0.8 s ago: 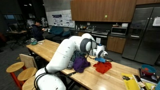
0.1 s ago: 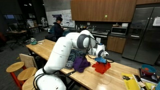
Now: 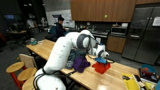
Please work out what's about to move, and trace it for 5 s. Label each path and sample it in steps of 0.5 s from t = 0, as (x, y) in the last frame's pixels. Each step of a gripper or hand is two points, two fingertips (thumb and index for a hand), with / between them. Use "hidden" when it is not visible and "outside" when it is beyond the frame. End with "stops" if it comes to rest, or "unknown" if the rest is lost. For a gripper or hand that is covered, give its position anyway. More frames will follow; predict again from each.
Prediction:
red cloth: (102, 67) (102, 67) (102, 68) (102, 68) (102, 68) (102, 68) (102, 67) (102, 67) (102, 66) (103, 63) (101, 59)
white plate: (67, 29) (84, 30) (103, 33) (130, 36) hidden hidden hidden hidden hidden hidden hidden
hand on the left: outside outside (104, 46)/(103, 47) (115, 51)/(114, 52) outside outside outside outside outside outside outside
hand on the right: (65, 28)/(66, 29) (83, 29)/(84, 30) (102, 32)/(102, 34) (128, 35)/(128, 37) outside outside outside outside outside outside outside
gripper: (105, 66)/(100, 65) (104, 67)/(98, 64) (104, 70)/(98, 66) (105, 71)/(99, 68) (105, 71)/(99, 68) (105, 71)/(99, 68) (104, 70)/(101, 69) (103, 70)/(102, 69) (104, 68)/(102, 68) (105, 63)/(103, 62) (102, 57)/(100, 56)

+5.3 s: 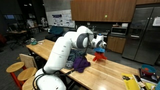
red cloth: (100, 56) (96, 54) (91, 53) (87, 52) (84, 53) (81, 55) (79, 56) (79, 58) (79, 60) (79, 62) (79, 62)
gripper: (100, 55)/(99, 54) (96, 52)/(95, 52) (91, 51)/(90, 51) (88, 50)/(86, 50) (84, 51)/(83, 51) (81, 52)/(79, 52) (79, 53)/(77, 53) (78, 55)/(77, 55) (80, 54)/(76, 55) (82, 53)/(77, 53) (87, 51)/(82, 51)

